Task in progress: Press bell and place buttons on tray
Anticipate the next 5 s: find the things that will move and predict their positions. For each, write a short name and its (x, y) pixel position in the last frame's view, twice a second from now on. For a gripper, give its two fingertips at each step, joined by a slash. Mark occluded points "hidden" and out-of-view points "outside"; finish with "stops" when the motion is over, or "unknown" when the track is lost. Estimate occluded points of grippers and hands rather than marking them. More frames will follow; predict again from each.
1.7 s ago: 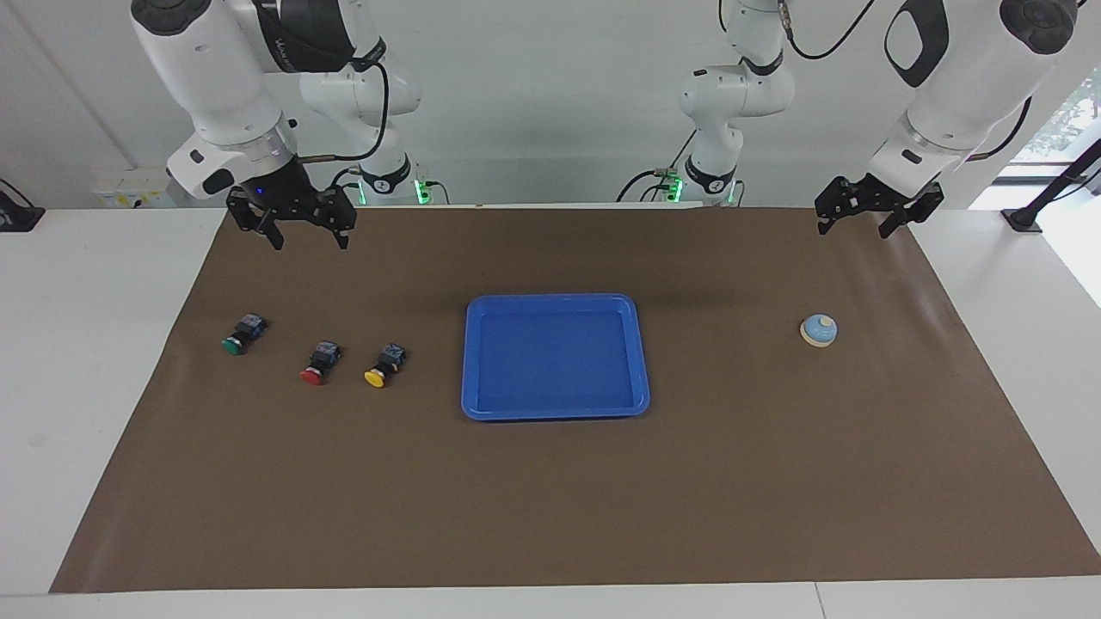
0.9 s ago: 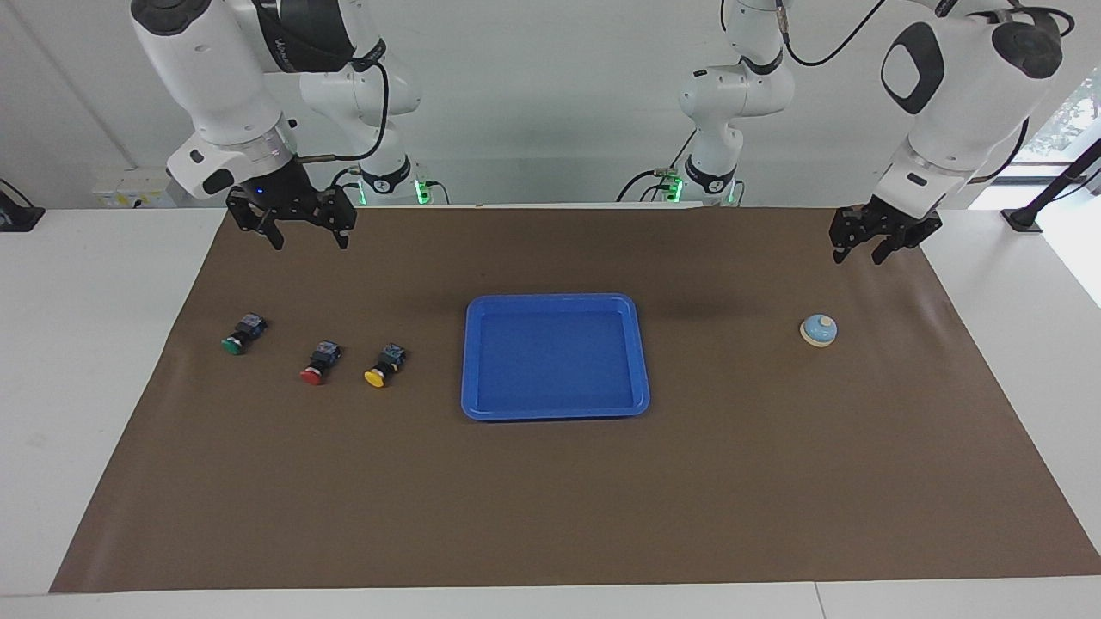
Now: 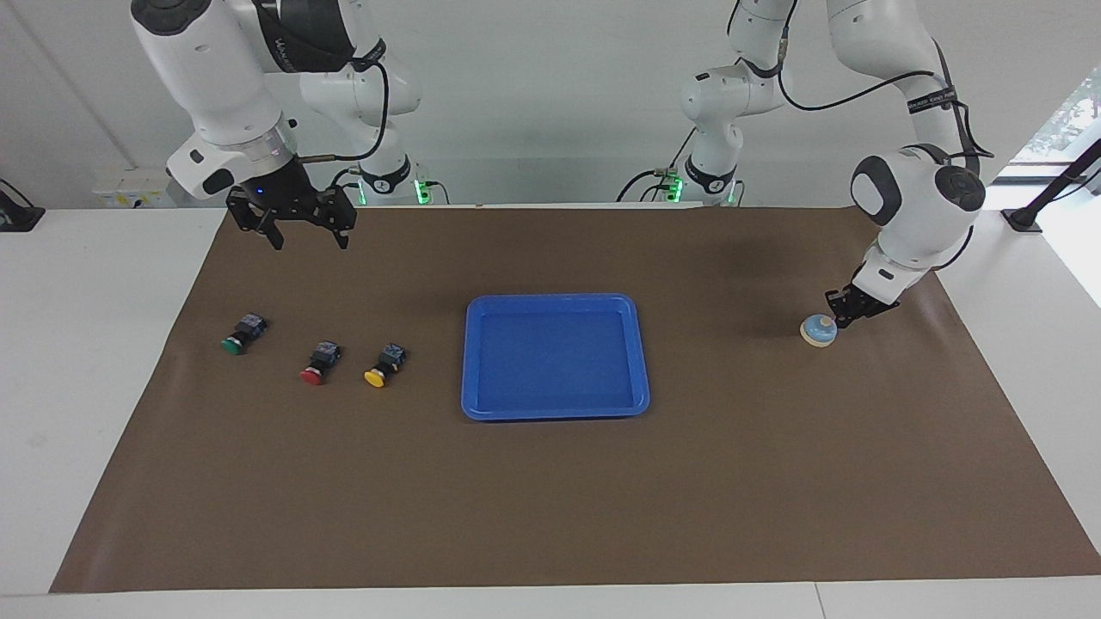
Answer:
robot's left gripper: (846, 324)/(847, 324) (835, 323)/(836, 323) (846, 300)/(873, 300) (840, 229)/(894, 229) (829, 243)/(882, 241) (829, 250)/(882, 248) (826, 248)/(880, 246) (839, 233)/(894, 230) stops
robot's right gripper: (281, 244)/(341, 244) (281, 244)/(341, 244) (281, 244)/(341, 244) (281, 244)/(341, 244) (279, 244)/(340, 244) (275, 243)/(334, 244) (316, 279)/(367, 286) (359, 329)/(402, 339) (362, 350)/(402, 361) (371, 361)/(400, 369) (374, 362)/(392, 368)

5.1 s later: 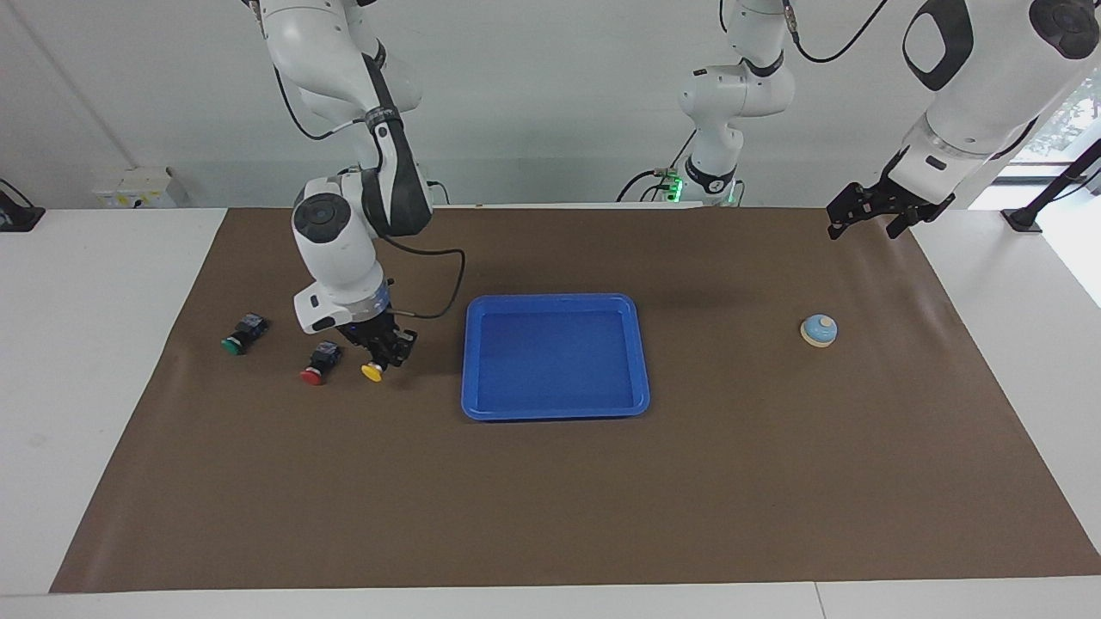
yellow push button: (380, 359) (456, 355) (502, 354) stops
red push button: (320, 363) (320, 363) (320, 363) (320, 363) (320, 363) (320, 363) (320, 363) (320, 363) (322, 363) (356, 358) (440, 348)
robot's right gripper: (380, 357)/(399, 363) (466, 341)/(487, 342) (494, 360)/(514, 360) (493, 360)/(515, 360) (444, 347)/(492, 352) (337, 342)/(385, 354) (295, 351)/(337, 365) (308, 353)/(347, 365) (319, 359)/(336, 365) (342, 353)/(362, 358) (466, 336)/(488, 339)

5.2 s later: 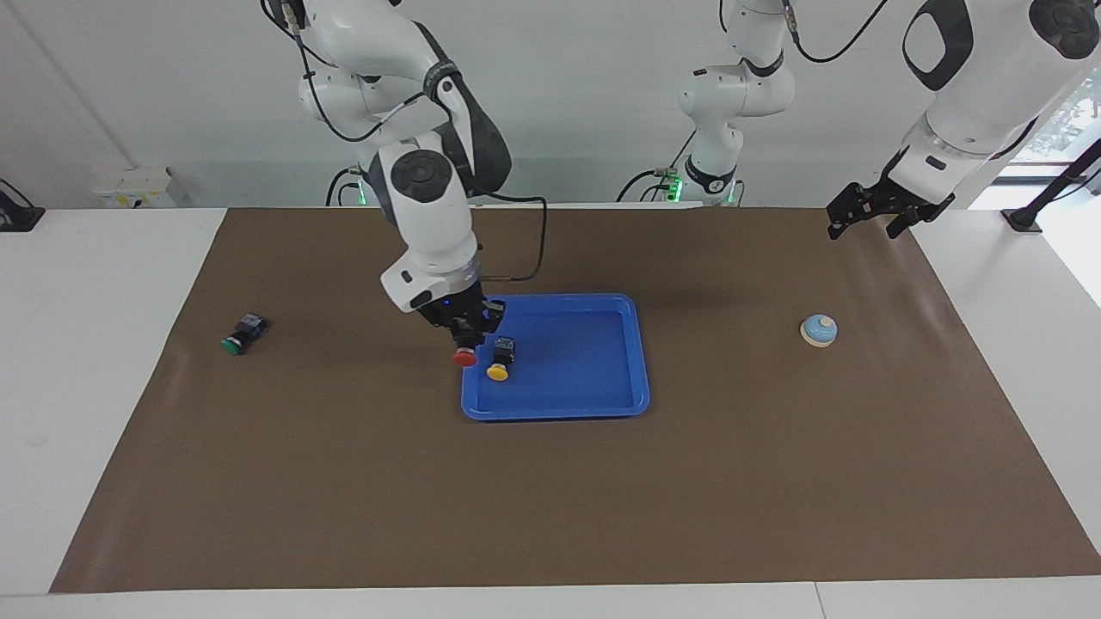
red push button: (468, 344) (544, 354) stops
green push button: (244, 334) (244, 334) (244, 334) (244, 334) (244, 334) (244, 334) (244, 334) (244, 334) (243, 334) (245, 335) (308, 336)
robot's right gripper: (498, 332)/(519, 334) (535, 354)/(555, 355) (529, 353)/(557, 357) (493, 335)/(538, 349) (355, 318)/(402, 335) (220, 322)/(267, 335) (206, 322)/(250, 332) (224, 327)/(266, 336) (219, 328)/(259, 337) (236, 335)/(255, 338) (289, 336)/(311, 340)

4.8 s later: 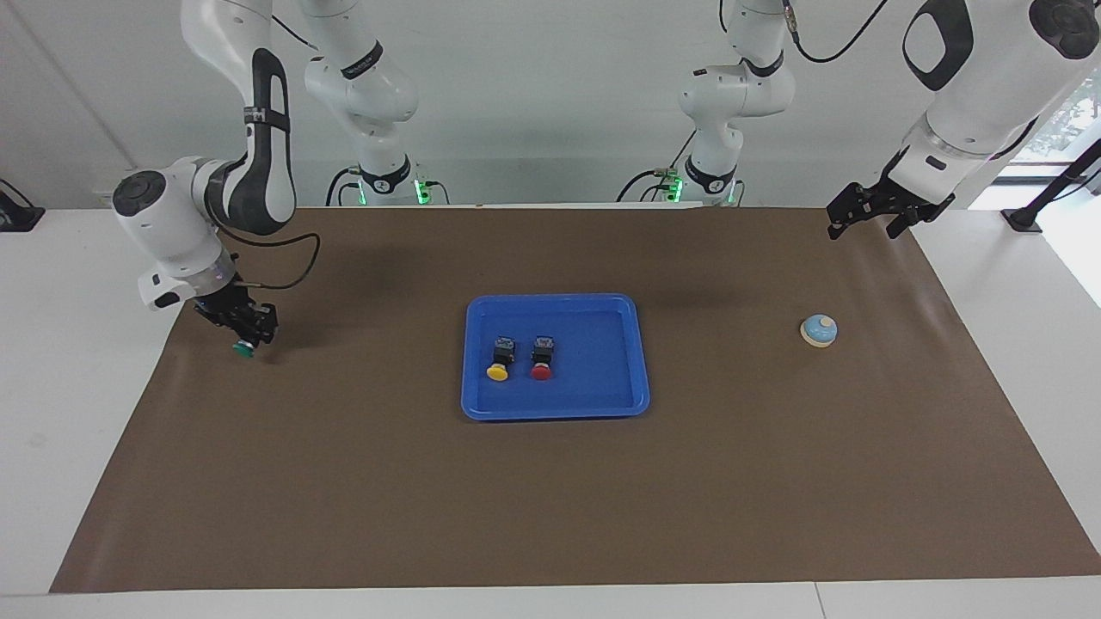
green push button: (251, 337) (370, 335) (497, 339) (572, 346) (583, 351) stops
robot's left gripper: (839, 233)/(893, 230) (839, 233)/(893, 230) (839, 233)/(893, 230) (839, 233)/(893, 230) (839, 233)/(893, 230) (839, 233)/(893, 230) (839, 233)/(893, 230) (839, 233)/(893, 230) (839, 233)/(893, 230) (839, 233)/(894, 230) (859, 257)/(872, 256)
robot's right gripper: (247, 337)/(267, 340) (360, 334)/(383, 339) (499, 329)/(521, 334) (570, 351)/(591, 354) (575, 353)/(596, 353) (568, 343)/(609, 345) (504, 335)/(552, 347) (397, 318)/(449, 329) (305, 307)/(362, 311) (255, 240)/(314, 245) (256, 234)/(315, 238)

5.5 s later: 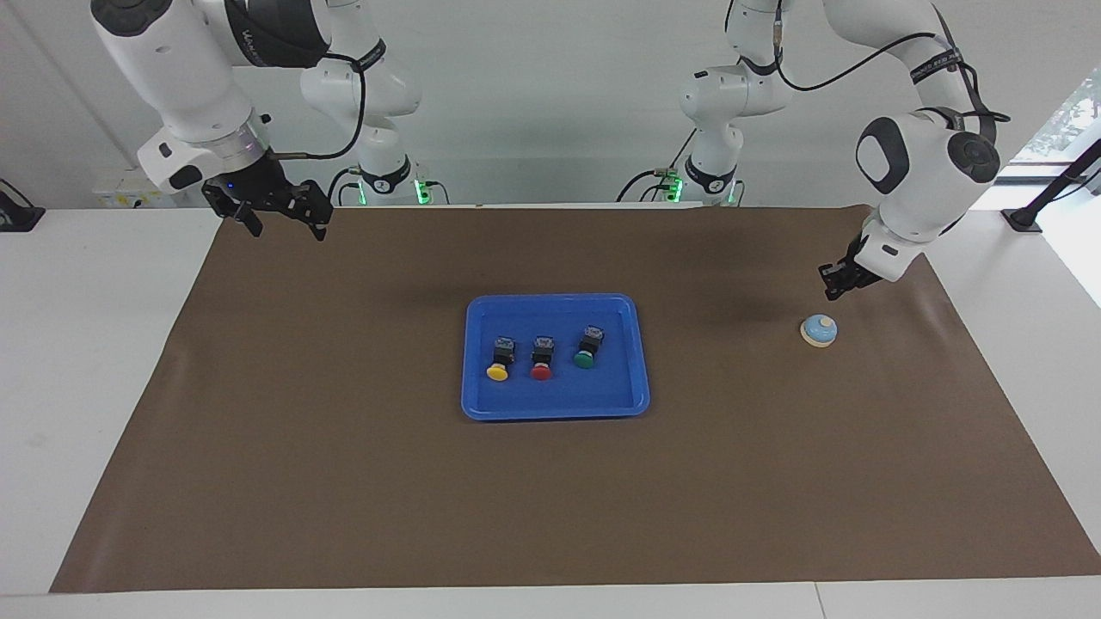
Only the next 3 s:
robot's left gripper: (837, 294)/(837, 294) (842, 310)/(842, 310) (832, 320)/(832, 320) (861, 290)/(861, 290) (840, 242)/(873, 241) (832, 247)/(884, 246) (829, 248)/(882, 247)

